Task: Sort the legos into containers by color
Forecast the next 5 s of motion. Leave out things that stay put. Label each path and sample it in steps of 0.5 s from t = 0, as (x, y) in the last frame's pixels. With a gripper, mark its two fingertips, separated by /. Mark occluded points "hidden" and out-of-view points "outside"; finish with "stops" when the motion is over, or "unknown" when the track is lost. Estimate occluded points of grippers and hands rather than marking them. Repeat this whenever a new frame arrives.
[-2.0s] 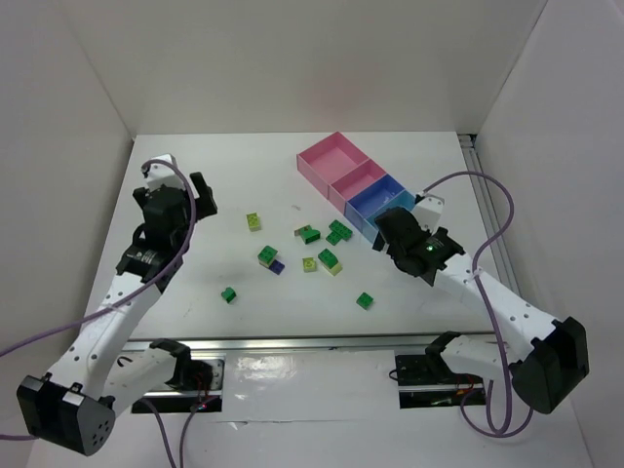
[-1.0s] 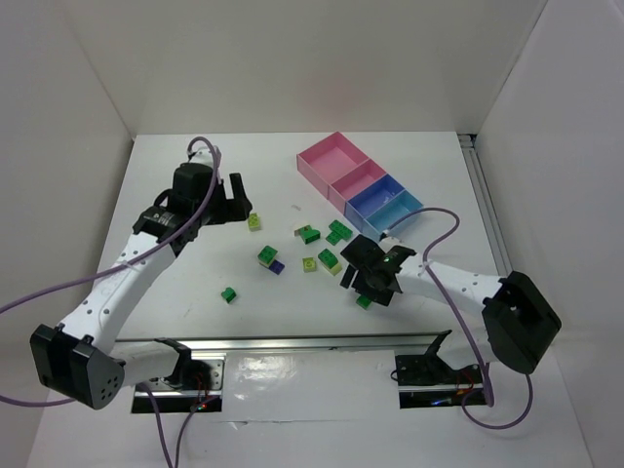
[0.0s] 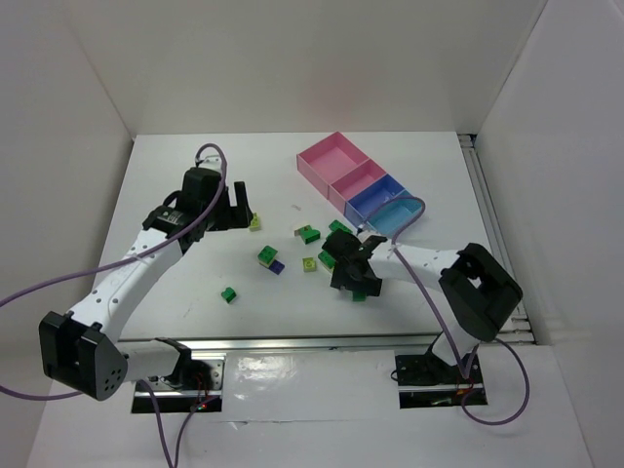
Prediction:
small green square brick: (359, 295) (350, 295) hidden hidden (335, 170) (332, 175) stops
lime green brick: (253, 221) (253, 221) (253, 221) (253, 221) (253, 221) (253, 221) (253, 221) (257, 218) (287, 189) (336, 168) (349, 170)
robot's left gripper: (215, 217)/(247, 215) (215, 221)/(247, 219) (221, 236)/(252, 233) (223, 229)/(253, 225) (228, 230)/(258, 223) (233, 226)/(259, 219) (241, 222)/(262, 216) (246, 225)/(255, 223) (276, 197)/(283, 196) (342, 161)/(348, 160) (346, 174)/(352, 174)
robot's right gripper: (341, 287)/(367, 293) (345, 292)/(357, 291) (343, 224)/(355, 225) (348, 169)/(359, 171) (324, 155)/(347, 159) (336, 160)/(363, 165) (369, 170)/(400, 177) (374, 175)/(405, 183) (379, 187)/(409, 194) (400, 195)/(429, 209) (401, 211)/(430, 227)

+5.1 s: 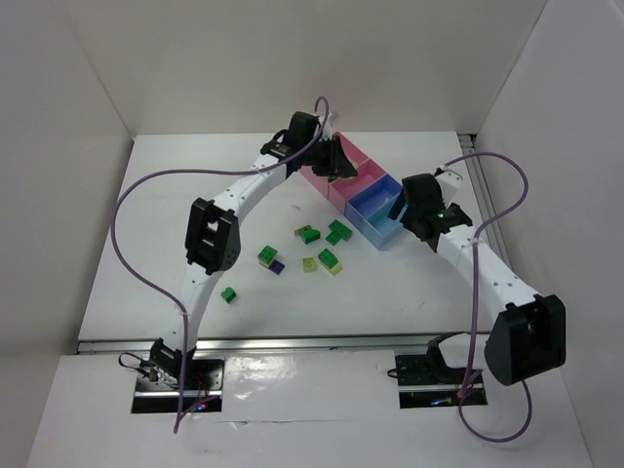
lime green brick: (349, 173) (349, 182) (350, 192) (348, 193) (348, 193) (348, 193) hidden hidden hidden hidden hidden
medium green brick: (328, 257) (328, 257) (328, 257) (328, 257) (329, 257) (330, 254) (322, 235) (318, 208) (316, 203) (324, 196) (338, 179)
pale yellow-green brick: (333, 267) (333, 267) (333, 267) (333, 267) (334, 267) (333, 262) (322, 244) (313, 219) (311, 216) (301, 215) (292, 207)
robot's left gripper: (347, 175)/(352, 174) (346, 184)/(359, 183) (343, 180)/(361, 179) (248, 179)/(270, 174) (235, 200)/(257, 195) (236, 199)/(256, 192) (272, 205)/(279, 200) (307, 215)/(309, 214) (315, 210)/(314, 210) (314, 211)/(312, 210) (291, 209)/(290, 207)
robot's right gripper: (401, 213)/(429, 228) (403, 213)/(431, 228) (399, 213)/(428, 227) (325, 246)/(352, 240) (320, 262)/(340, 252) (326, 257)/(336, 252) (321, 223)/(330, 221) (314, 208)/(318, 208) (313, 202)/(316, 203) (314, 200)/(317, 201) (335, 177)/(342, 179)

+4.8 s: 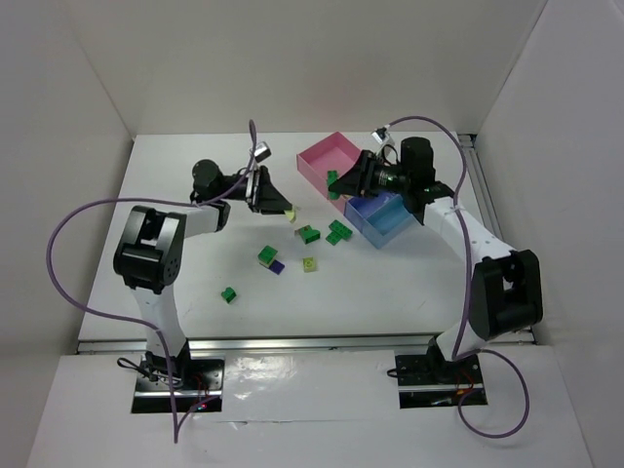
medium green brick: (333, 189) (347, 160) (345, 160) (355, 145) (343, 156) (346, 157) (349, 164) (350, 167) hidden hidden (350, 167)
pale yellow-green brick: (291, 214) (294, 193) (315, 191) (330, 187) (327, 192) (327, 192) (327, 192) (332, 186) (351, 178) (344, 192) (343, 193)
robot's left gripper: (293, 212)/(292, 209) (292, 188)/(294, 187) (310, 189)/(314, 188) (326, 183)/(331, 182) (324, 188)/(329, 188) (324, 189)/(329, 188) (324, 189)/(329, 188) (329, 174)/(334, 174) (345, 172)/(351, 172) (337, 172)/(355, 172) (291, 148)/(312, 143)
robot's right gripper: (330, 187)/(335, 189) (342, 156)/(351, 160) (323, 154)/(349, 161) (349, 133)/(362, 138) (337, 154)/(346, 159) (329, 148)/(347, 156) (321, 143)/(344, 148) (352, 146)/(375, 154) (418, 145)/(444, 161) (409, 161)/(435, 175) (400, 167)/(426, 181)

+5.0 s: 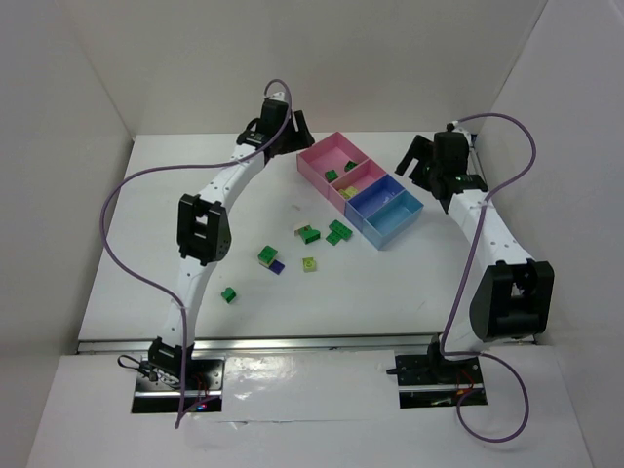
small green square brick: (331, 175) (331, 175) (319, 180) (291, 190) (281, 197) (281, 197) (281, 197) (281, 197) hidden (281, 197) hidden
lime green brick: (350, 192) (350, 192) (341, 193) (321, 195) (311, 198) stops
medium green brick: (350, 167) (350, 167) (336, 169) (303, 174) (291, 179) stops
pale yellow-green brick: (343, 193) (343, 193) (336, 195) (319, 200) (310, 203) (310, 203) (310, 203) (310, 203) (310, 203) (310, 203) hidden
pink and blue compartment tray: (359, 189) (359, 189) (348, 189) (322, 189) (311, 190) stops
robot's left gripper: (290, 147)/(311, 142) (289, 156)/(310, 152) (278, 166)/(295, 162) (247, 193)/(264, 188) (228, 203)/(251, 196) (225, 185)/(254, 178) (230, 193)/(258, 188) (232, 197)/(260, 192) (280, 212)/(299, 211) (300, 236)/(307, 229) (312, 226)/(320, 220)
robot's right gripper: (400, 167)/(426, 181) (397, 168)/(423, 182) (396, 169)/(421, 183) (386, 178)/(411, 191) (352, 196)/(380, 198) (333, 238)/(361, 231) (332, 236)/(353, 231) (328, 240)/(349, 235) (320, 242)/(341, 237) (316, 242)/(335, 237) (314, 243)/(333, 236)

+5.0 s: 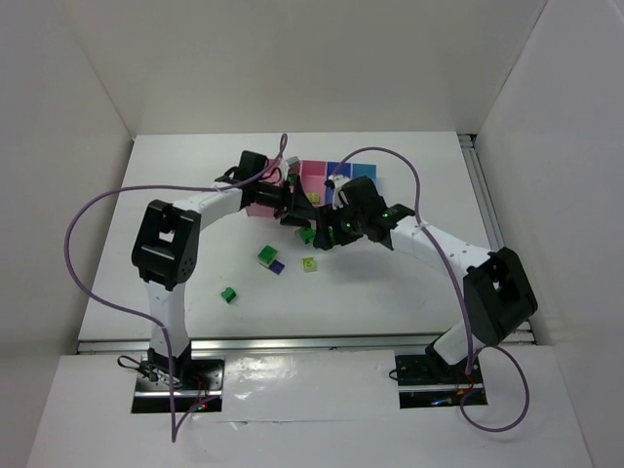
long green brick: hidden hidden (330, 230) (329, 228) (326, 216) (322, 202) (318, 187) (315, 184) (315, 184) (292, 172) (276, 170)
long green brick: (331, 235) (330, 235) (329, 237) (328, 233) (324, 222) (318, 208) (313, 195) (310, 190) (310, 192) (318, 208) (311, 206)
robot's left gripper: (311, 225)/(319, 219) (323, 228)/(324, 227) (324, 225)/(324, 225) (320, 221)/(320, 221) (314, 190)/(314, 190) (310, 181)/(310, 181) (310, 178)/(310, 178) (310, 178)/(310, 178) (308, 178)/(308, 178) (288, 170)/(288, 170) (265, 148)/(268, 145)
robot's right gripper: (315, 243)/(333, 237) (314, 243)/(332, 236) (313, 238)/(338, 230) (316, 235)/(338, 229) (311, 232)/(334, 233) (315, 197)/(324, 207) (309, 199)/(315, 207) (304, 196)/(308, 201) (305, 198)/(306, 200) (313, 222)/(315, 223) (314, 203)/(318, 204)

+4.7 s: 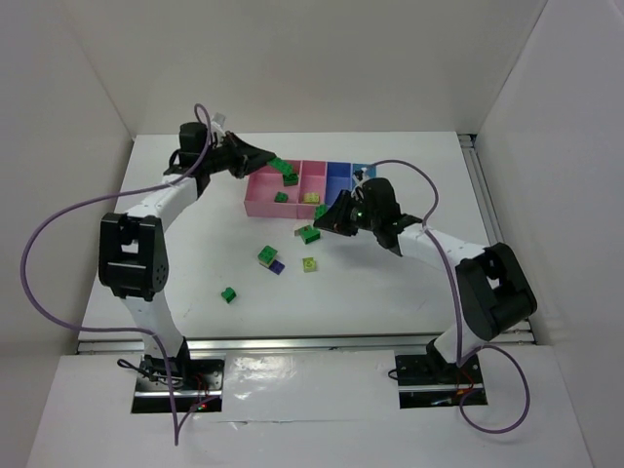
long green brick: (281, 166) (272, 172) (264, 178) (261, 180) (261, 180) (261, 180) (261, 180) (261, 180) hidden (261, 180) (261, 180)
long green brick: (322, 213) (304, 202) (285, 192) (280, 189) stops
small green brick: (228, 294) (228, 294) (228, 294) (228, 294) (229, 294) (234, 280) (248, 222) (267, 191) hidden hidden hidden
robot's left gripper: (273, 159)/(273, 159) (260, 167)/(277, 153) (228, 206)/(252, 197) (221, 268)/(249, 262) (218, 297)/(243, 286) (229, 296)/(237, 291) (240, 224)/(248, 219) (257, 184)/(273, 178) (254, 208)/(280, 209) (252, 251)/(273, 256) (261, 254)/(270, 256)
robot's right gripper: (315, 223)/(318, 225) (303, 183)/(306, 184) (274, 183)/(292, 185) (282, 187)/(304, 187) (298, 183)/(322, 182) (302, 193)/(326, 192) (320, 239)/(346, 235) (323, 260)/(350, 256) (315, 252)/(343, 248) stops

